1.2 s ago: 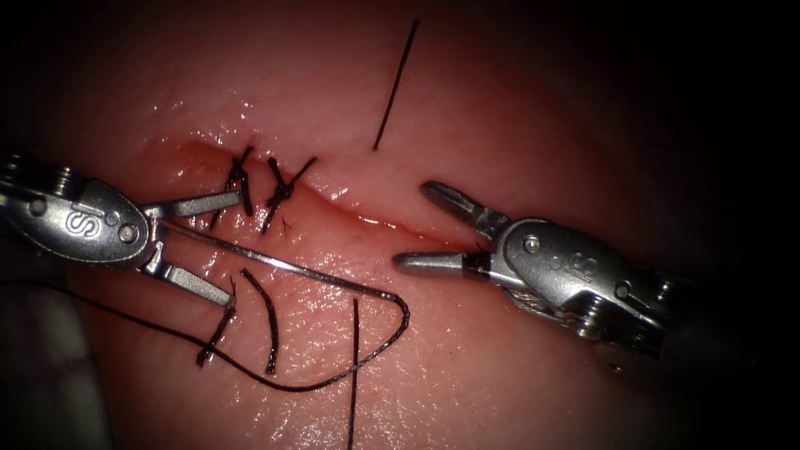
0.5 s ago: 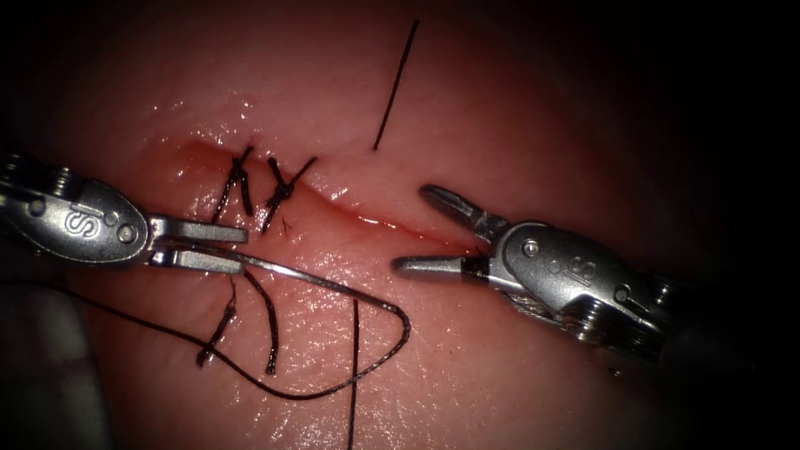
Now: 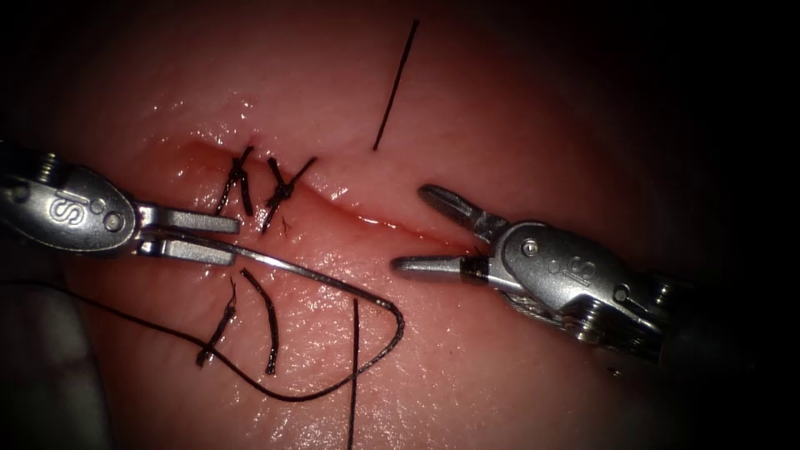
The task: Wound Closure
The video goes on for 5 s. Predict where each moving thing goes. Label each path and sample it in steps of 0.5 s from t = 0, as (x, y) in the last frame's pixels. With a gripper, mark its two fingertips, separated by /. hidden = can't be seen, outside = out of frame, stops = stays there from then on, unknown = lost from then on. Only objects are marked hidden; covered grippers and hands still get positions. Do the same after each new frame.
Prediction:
curved suture needle: (274, 264) (228, 144) (209, 62) (214, 54) (202, 64) (125, 85) (89, 102) (142, 101) (206, 154) (214, 201) (193, 211)
black suture thread: (235, 355) (225, 301) (220, 264) (219, 256) (218, 258) (204, 254) stops
left gripper: (239, 226)/(234, 259) (188, 108)/(184, 139) (173, 30)/(171, 58) (188, 36)/(192, 67) (169, 32)/(182, 111) (82, 67)/(104, 169) outside outside (311, 71)/(300, 210) (339, 92)/(329, 226) (338, 104)/(329, 232)
right gripper: (420, 190)/(391, 266) (420, 192)/(391, 269) (422, 197)/(394, 272) (426, 204)/(398, 280) (425, 208)/(398, 284) (420, 206)/(393, 282) (413, 206)/(385, 282) (410, 211)/(382, 288) (406, 217)/(380, 293) (403, 223)/(377, 298) (402, 227)/(375, 303)

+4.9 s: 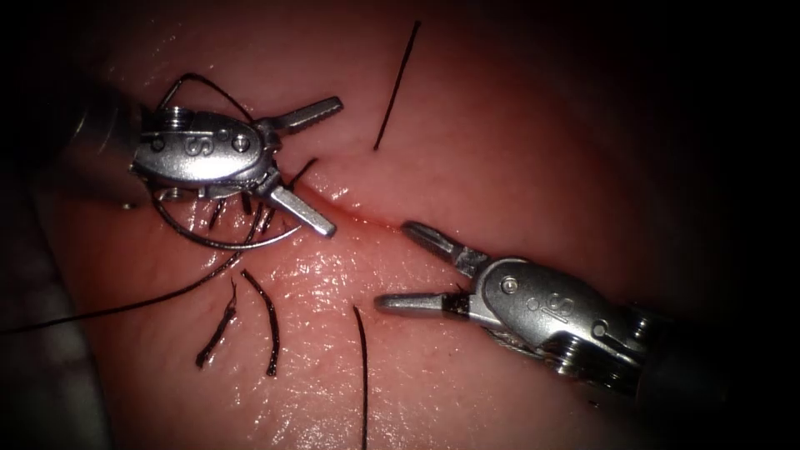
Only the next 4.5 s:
curved suture needle: (211, 219) (120, 180) (85, 175) stops
left gripper: (340, 103)/(332, 233) (328, 110)/(316, 229) (351, 9)/(334, 153) (328, 61)/(307, 207) (304, 114)/(279, 261) (299, 181)/(271, 325) (369, 293)/(335, 415) (426, 357)/(391, 448) (438, 388)/(402, 448) (415, 420)/(400, 448)
right gripper: (401, 226)/(375, 302) (402, 229)/(375, 305) (398, 226)/(370, 302) (406, 201)/(378, 277) (414, 176)/(386, 251) (422, 156)/(393, 229) (422, 156)/(394, 228) (423, 164)/(395, 237) stops

